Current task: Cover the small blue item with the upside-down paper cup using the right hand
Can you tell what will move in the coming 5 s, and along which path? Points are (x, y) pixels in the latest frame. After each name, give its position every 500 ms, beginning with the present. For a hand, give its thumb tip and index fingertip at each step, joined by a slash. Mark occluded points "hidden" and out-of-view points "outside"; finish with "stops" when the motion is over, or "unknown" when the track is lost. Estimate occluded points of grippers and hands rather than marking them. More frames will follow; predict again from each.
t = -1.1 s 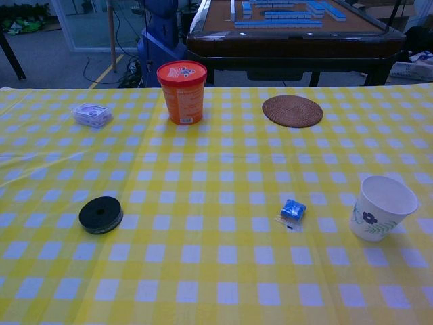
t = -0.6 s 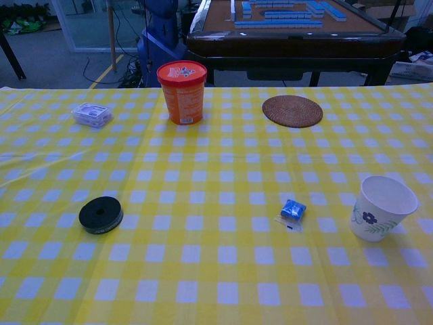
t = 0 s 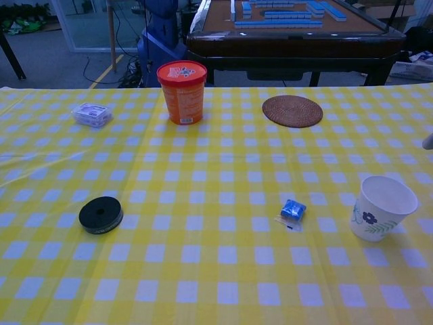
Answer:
white floral paper cup: (382, 208) (382, 208) (382, 208) (388, 210) (381, 200) (378, 202) (389, 214) (376, 200) (367, 191) stops
right robot hand: (432, 210)/(425, 146) (432, 222)/(369, 160) (407, 229)/(348, 170) (398, 227)/(369, 191) (395, 213)/(375, 176) (398, 205)/(376, 158) (409, 208)/(373, 133) (414, 210)/(374, 159) (394, 205)/(359, 161) (375, 206)/(344, 165) (365, 211)/(335, 174)

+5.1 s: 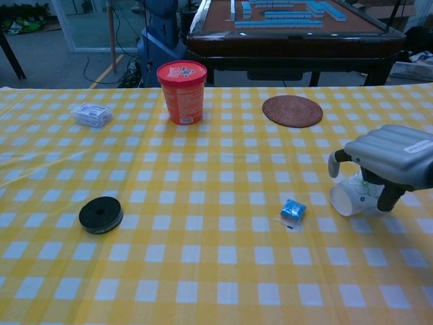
white floral paper cup: (365, 190) (365, 194) (351, 187) (324, 175) (304, 182) (293, 191) (293, 193) (292, 199) (293, 202) stops
right robot hand: (363, 212)/(334, 175) (354, 215)/(334, 186) (338, 202)/(321, 170) (314, 182)/(301, 148) (299, 182)/(290, 151) (291, 191)/(281, 160) (292, 194)/(281, 163) (294, 200)/(283, 165) (306, 198)/(292, 154) (346, 198)/(322, 148) outside

